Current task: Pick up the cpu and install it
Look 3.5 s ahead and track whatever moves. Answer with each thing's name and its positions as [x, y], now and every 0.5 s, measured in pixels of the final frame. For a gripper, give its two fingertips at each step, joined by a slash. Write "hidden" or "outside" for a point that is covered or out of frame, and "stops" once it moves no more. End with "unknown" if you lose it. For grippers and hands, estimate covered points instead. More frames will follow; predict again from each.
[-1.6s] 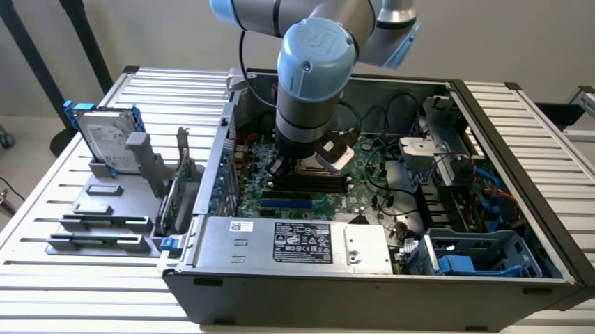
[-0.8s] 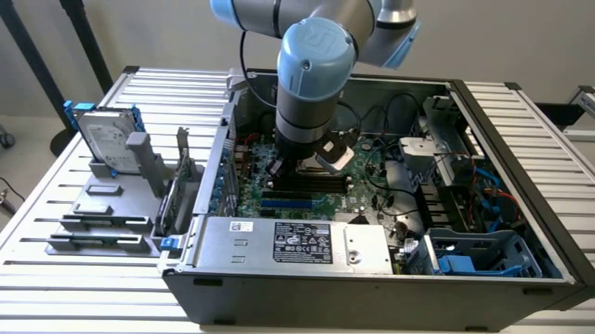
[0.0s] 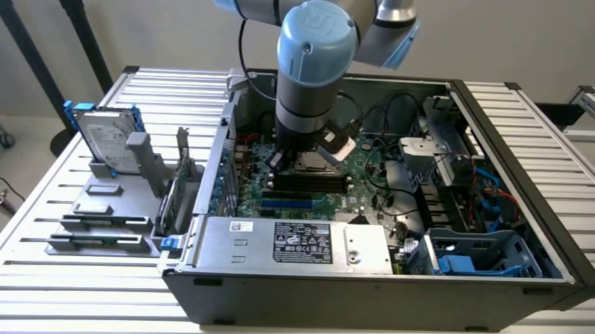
gripper: [292, 163]/[293, 163] [292, 156]/[292, 156] [292, 151]/[292, 151] [291, 148]/[291, 147] stops

